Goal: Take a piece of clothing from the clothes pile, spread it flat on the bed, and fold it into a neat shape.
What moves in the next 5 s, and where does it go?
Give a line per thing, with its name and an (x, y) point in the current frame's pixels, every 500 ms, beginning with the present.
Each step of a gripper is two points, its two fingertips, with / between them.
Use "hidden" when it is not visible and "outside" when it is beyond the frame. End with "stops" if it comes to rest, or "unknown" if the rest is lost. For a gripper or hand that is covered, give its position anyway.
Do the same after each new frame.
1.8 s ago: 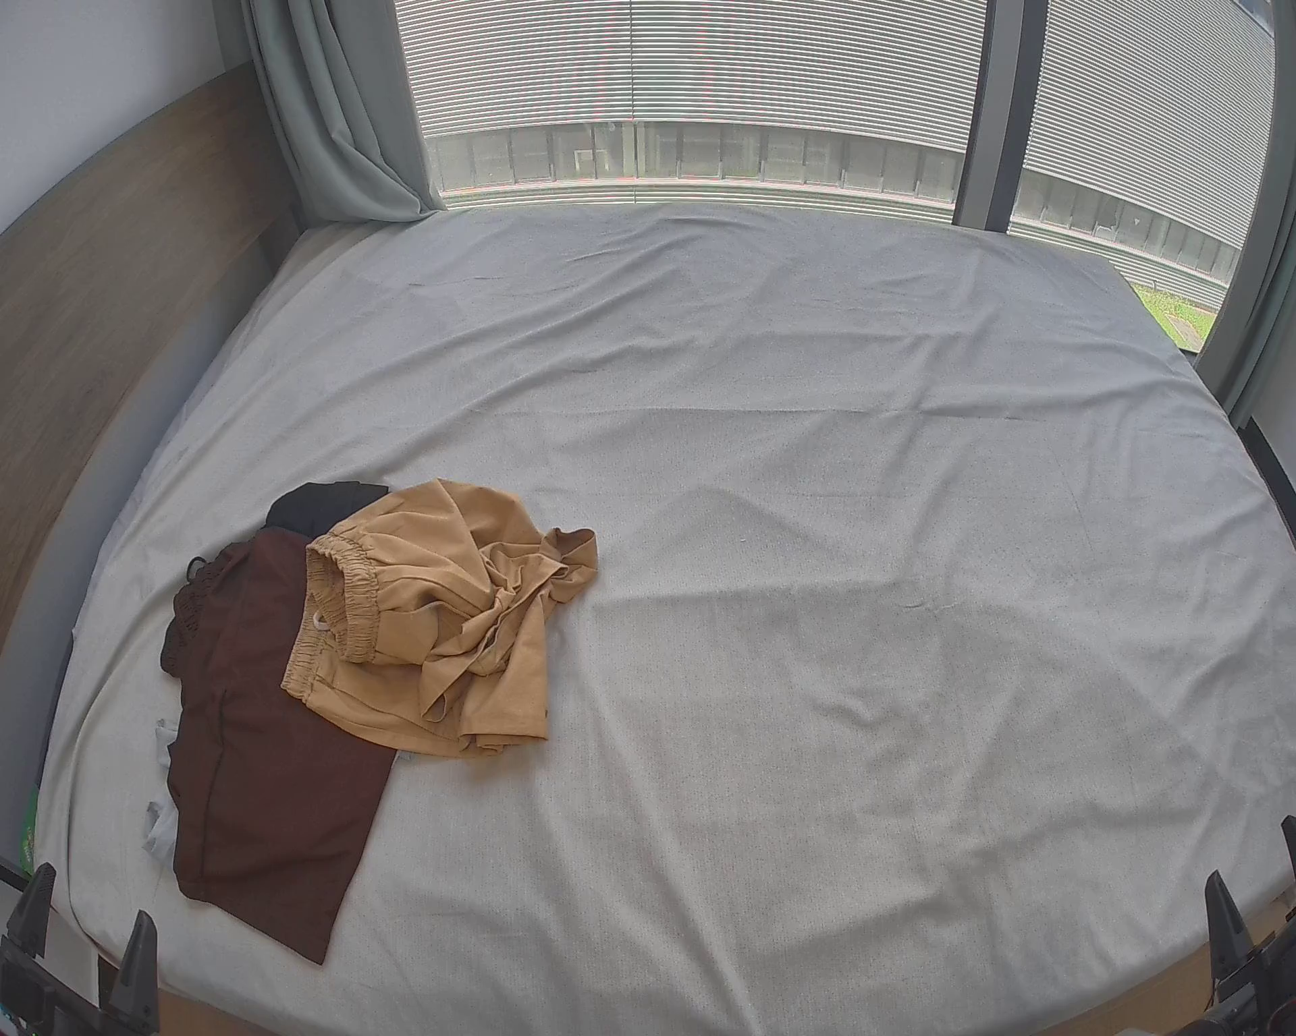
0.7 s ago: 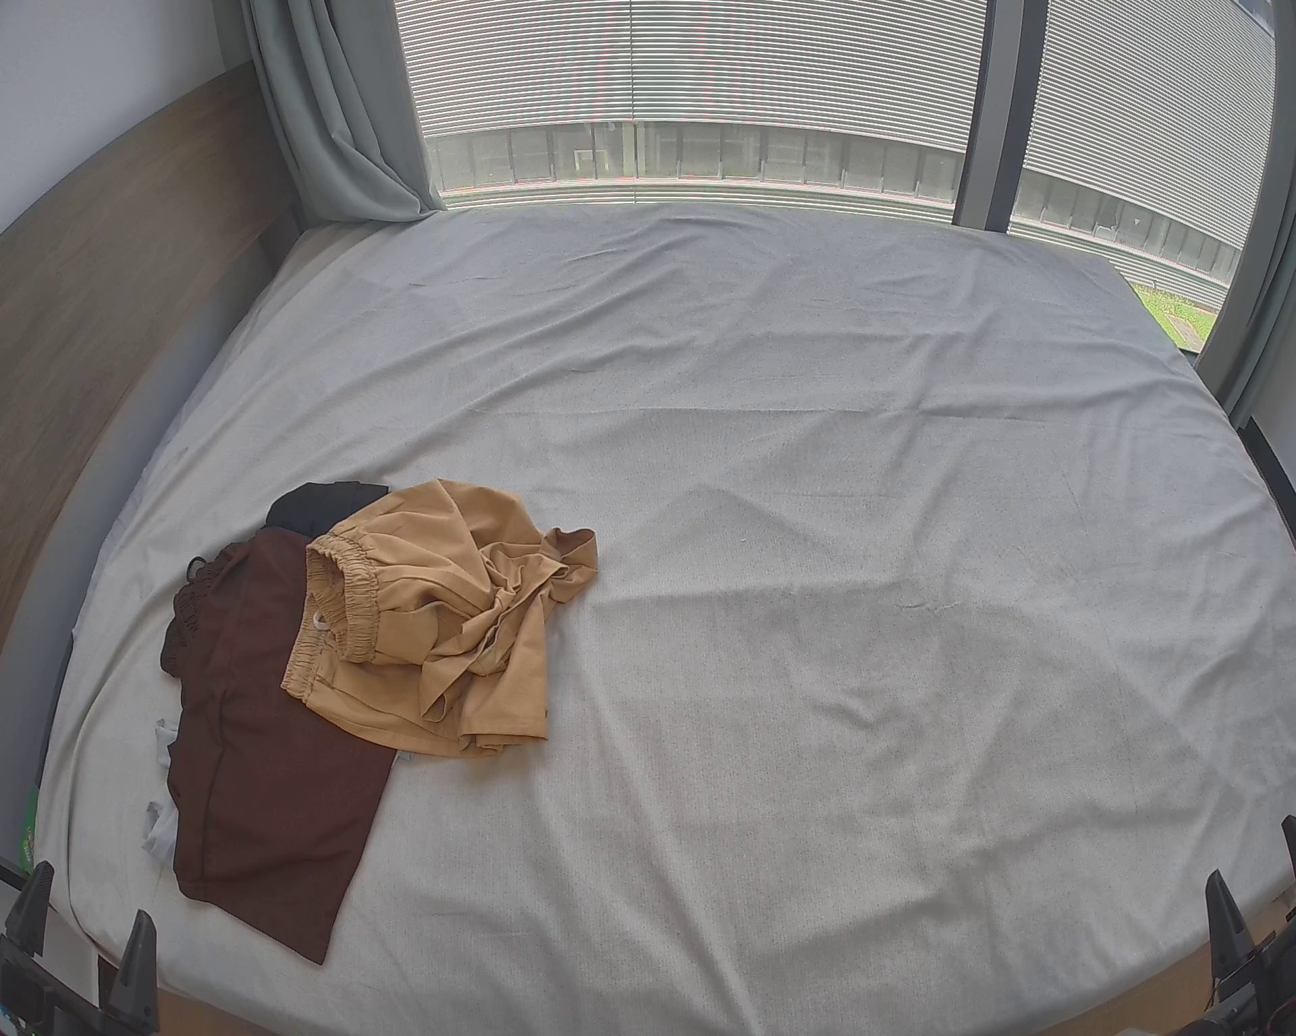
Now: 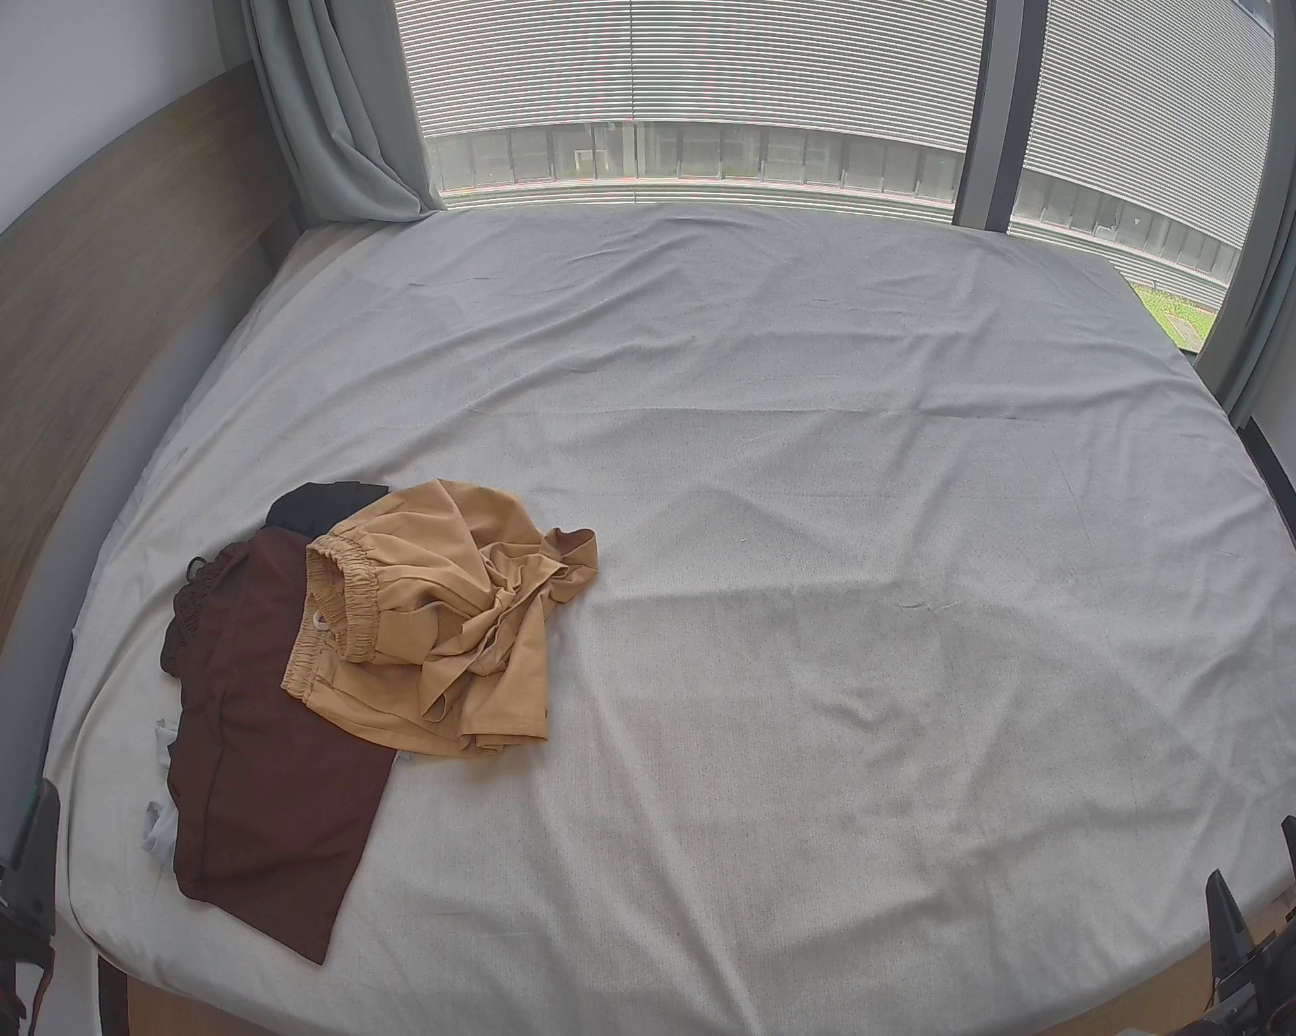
robot's left gripper: outside/(51, 785) (66, 704)/(135, 726) (139, 665)/(216, 681) (181, 636)/(246, 646) (227, 607)/(291, 608) (292, 593)/(356, 592) (326, 596)/(390, 593) (346, 595)/(410, 594) (371, 600)/(435, 601) (406, 607)/(410, 607) (396, 605)/(399, 604)

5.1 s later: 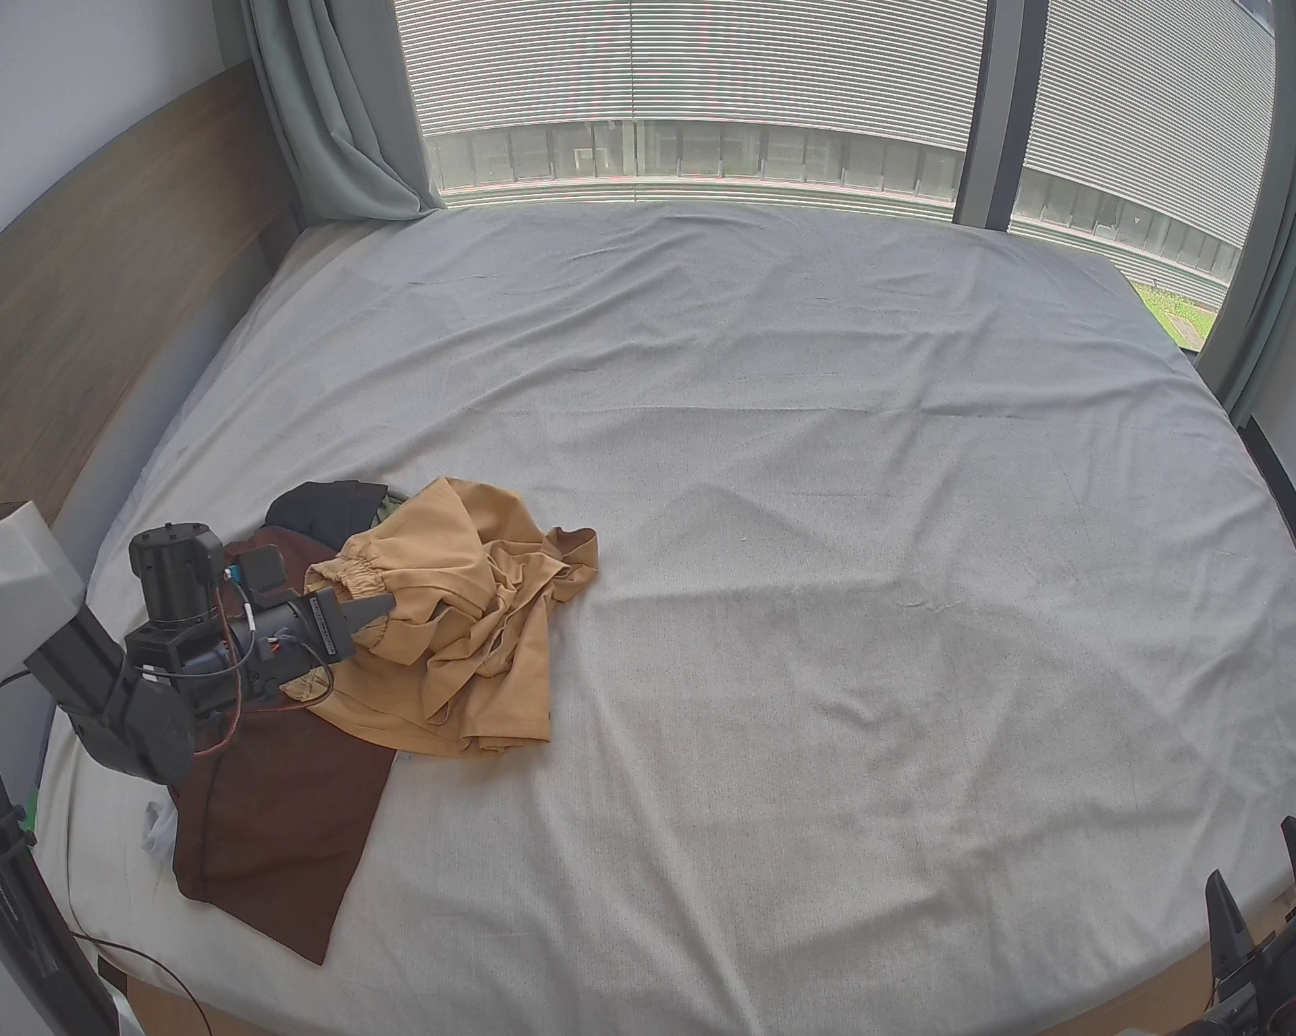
tan drawstring shorts: (437, 623) (437, 617) (441, 617) (448, 615) (455, 608) (487, 609) (545, 622) (609, 640) (670, 664) (742, 692) (867, 708)
robot's left gripper: (391, 604)/(394, 603) (367, 587)/(370, 585) (371, 595)/(374, 594) (362, 561)/(365, 558) (388, 507)/(390, 502) (417, 484)/(419, 479) (474, 459)/(475, 452) (556, 446)/(559, 438) (719, 529)/(723, 523) (894, 660)/(901, 656) (1061, 606)/(1069, 601)

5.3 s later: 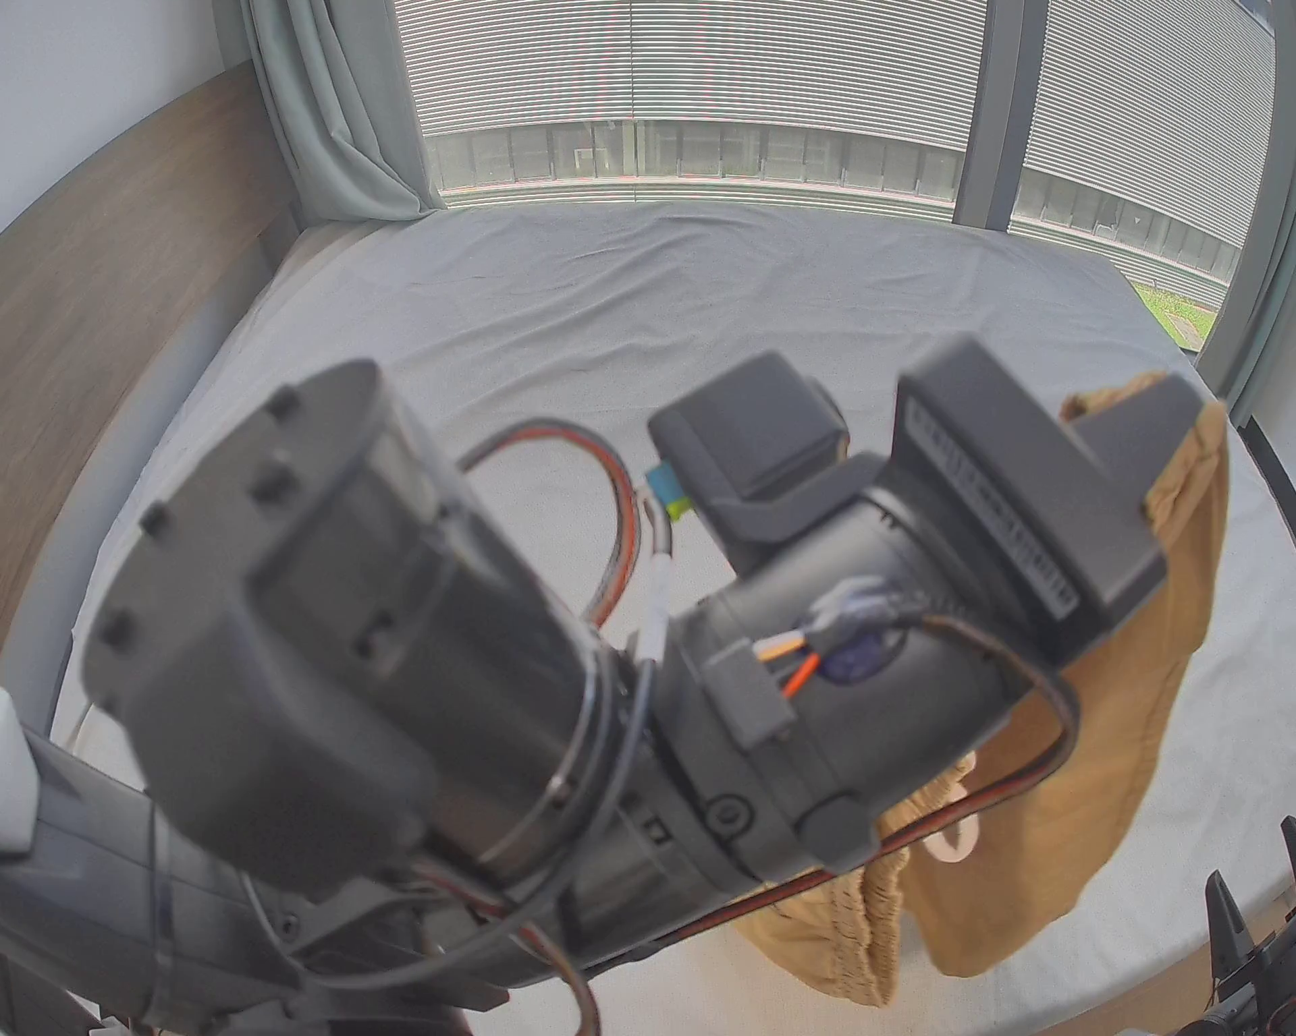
tan drawstring shorts: (988, 708) (880, 723) (809, 736) (764, 748) (731, 753) (718, 748) stops
robot's left gripper: (1186, 393)/(1193, 381) (1000, 472)/(1007, 464) (772, 609)/(777, 606) (669, 612)/(673, 609) (543, 592)/(546, 590) (492, 595)/(495, 593) (483, 586)/(486, 584) stops
robot's right gripper: (1216, 872)/(1286, 819) (1216, 872)/(1286, 820) (1216, 872)/(1286, 820) (1216, 872)/(1286, 820) (1216, 872)/(1286, 820) (1216, 871)/(1286, 820) (1216, 872)/(1286, 819) (1249, 843)/outside (1254, 794)/outside (1183, 764)/(1240, 710) (1137, 711)/(1181, 673)

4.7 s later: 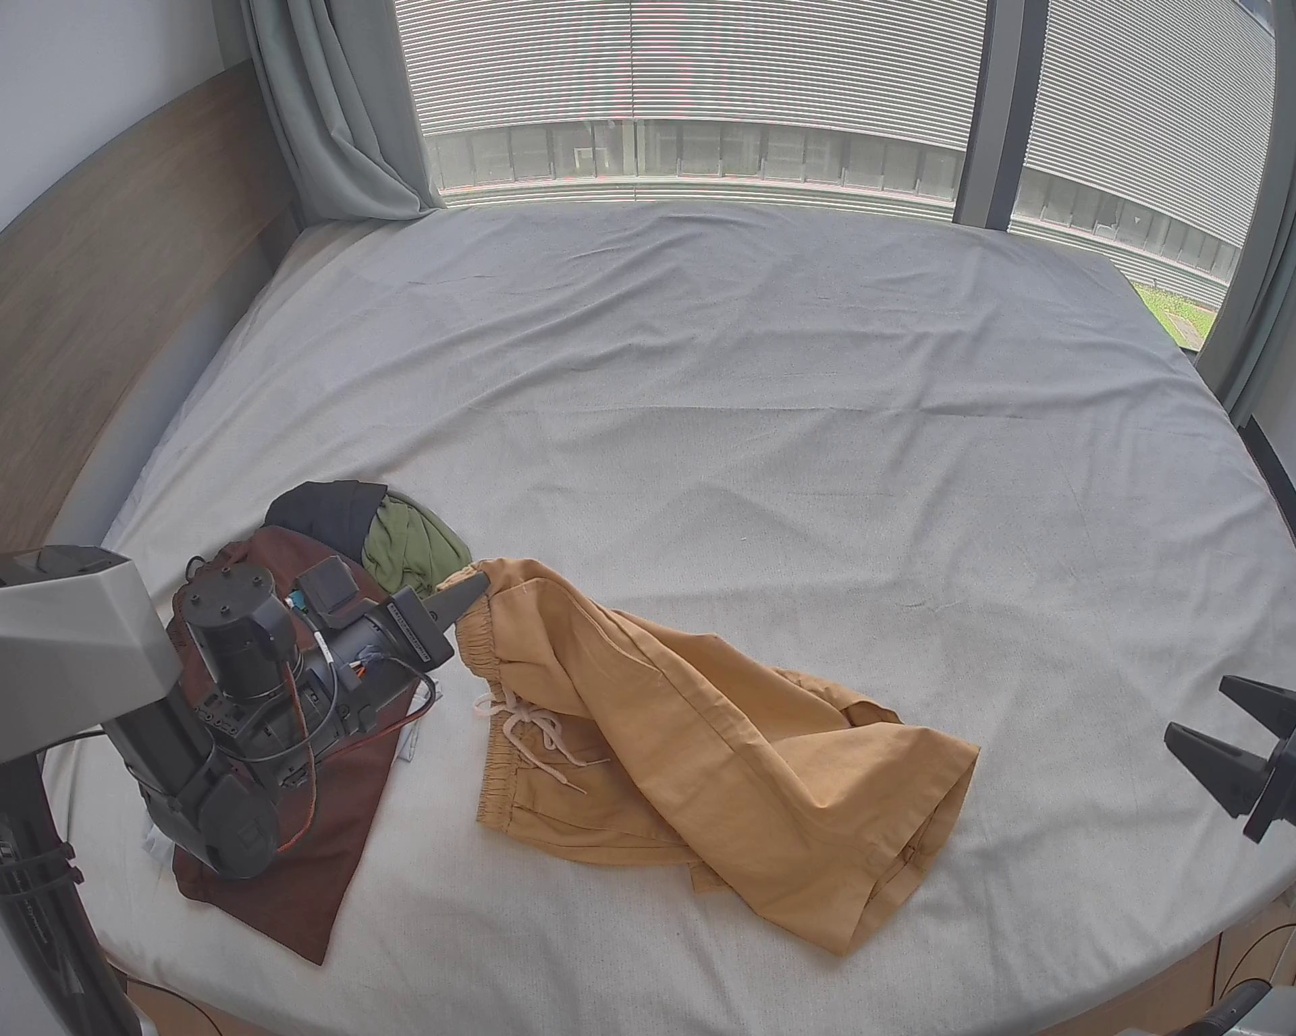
robot's right gripper: (1172, 726)/(1225, 679) (1105, 696)/(1144, 660) (1029, 733)/(1067, 709) (977, 780)/(1019, 761) (917, 828)/(963, 804) (882, 864)/(930, 841) (848, 876)/(895, 858) (829, 869)/(876, 851) (851, 852)/(854, 851) (902, 756)/(905, 755) (949, 646)/(951, 646)

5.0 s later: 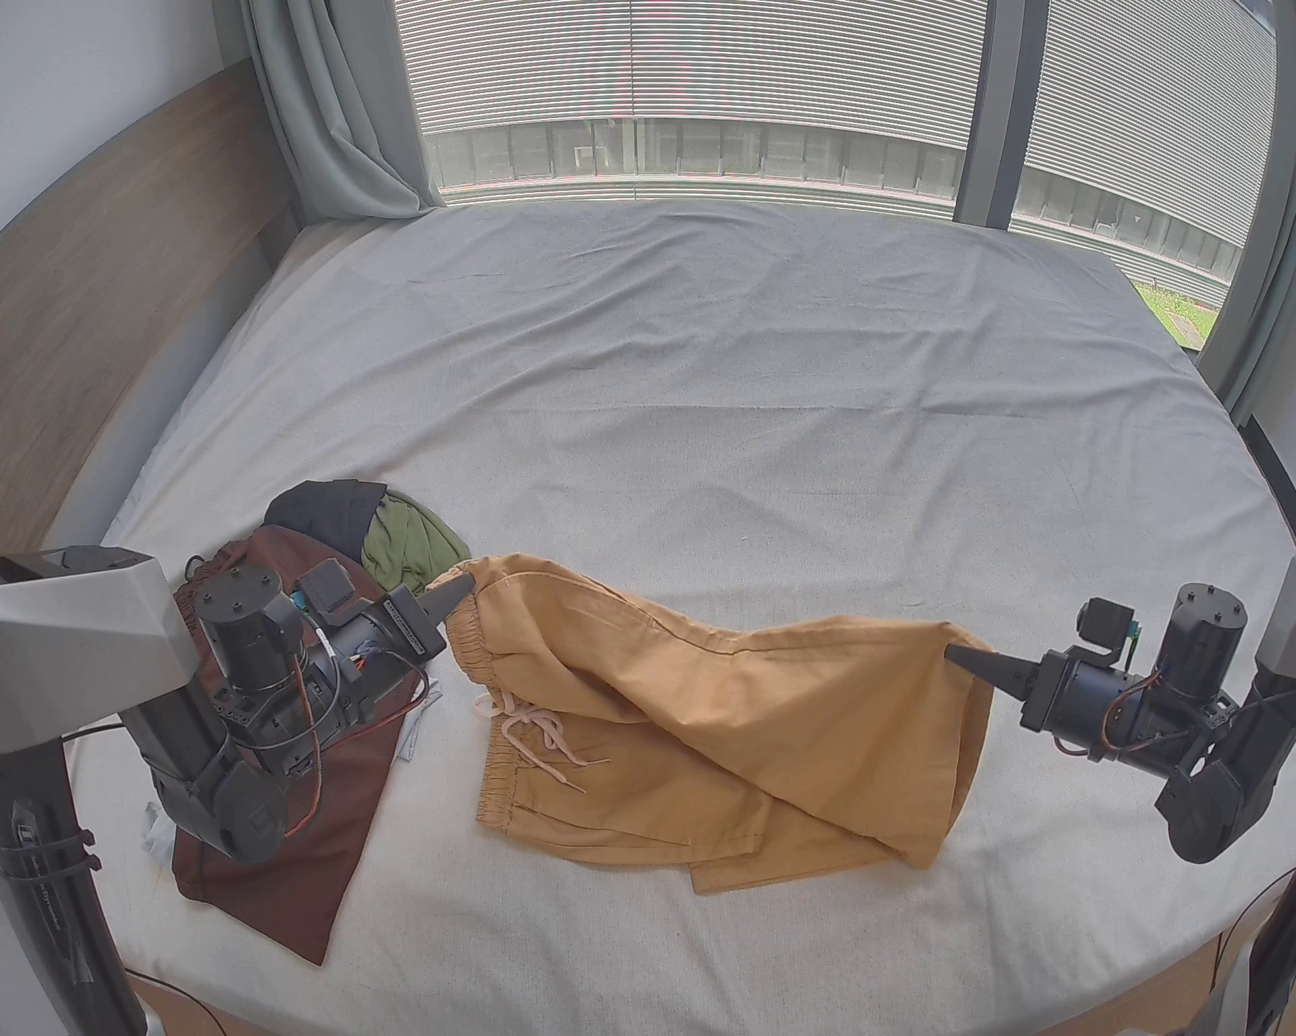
tan drawstring shorts: (713, 728) (715, 728) (712, 731) (711, 732) (710, 732) (708, 723) (702, 705) (696, 687) (693, 671) (697, 660) (701, 652)
robot's left gripper: (468, 585)/(471, 583) (470, 586)/(473, 584) (470, 586)/(474, 584) (471, 586)/(474, 584) (471, 585)/(474, 583) (472, 564)/(476, 562) (463, 522)/(466, 521) (427, 508)/(430, 507) (412, 495)/(415, 493) stops
robot's right gripper: (949, 646)/(951, 646) (947, 649)/(948, 650) (902, 678)/(929, 684) (898, 649)/(930, 657) (902, 641)/(920, 646) (913, 629)/(915, 630) (902, 589)/(904, 589) (905, 563)/(906, 563) (925, 528)/(927, 528) (943, 504)/(944, 504) (957, 489)/(958, 489)

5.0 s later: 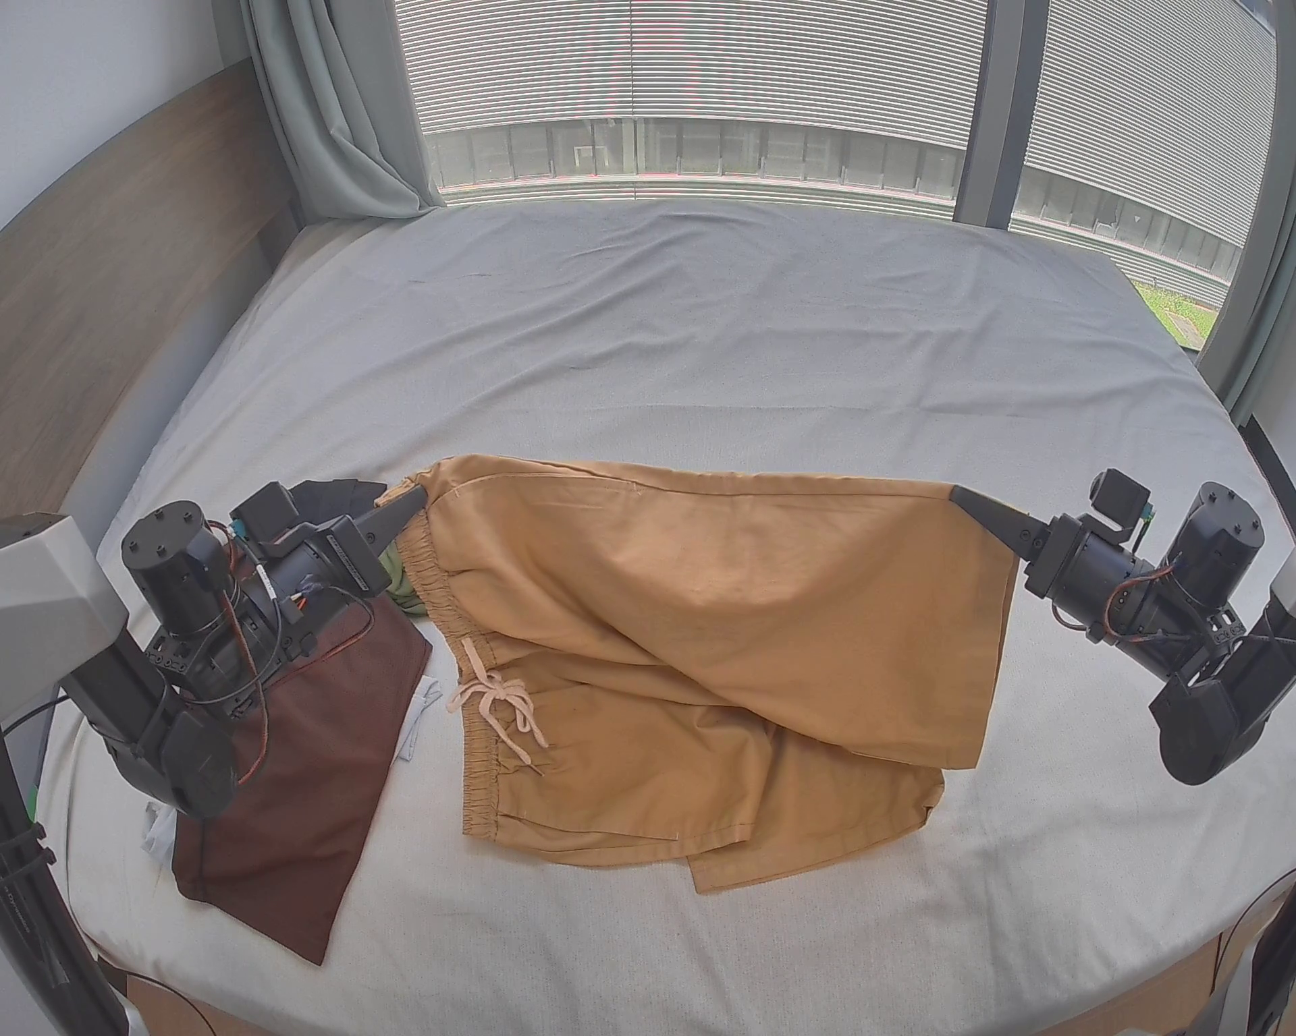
tan drawstring shorts: (701, 652) (705, 641) (707, 639) (707, 637) (705, 629) (703, 617) (697, 620) (692, 623) (687, 628) stops
robot's left gripper: (418, 497)/(422, 496) (415, 494)/(418, 493) (414, 495)/(418, 494) (412, 493)/(415, 492) (412, 480)/(416, 479) (425, 464)/(428, 463) (435, 451)/(438, 450) (454, 452)/(457, 451) (466, 461)/(469, 459) (473, 468)/(476, 466) (470, 474)/(472, 472)
robot's right gripper: (957, 489)/(958, 489) (974, 476)/(975, 477) (984, 470)/(985, 471) (987, 467)/(989, 467) (982, 447)/(983, 447) (968, 414)/(970, 414) (943, 412)/(944, 412) (922, 410)/(924, 411) (905, 415)/(906, 415) (892, 421)/(894, 421) (887, 416)/(889, 416)

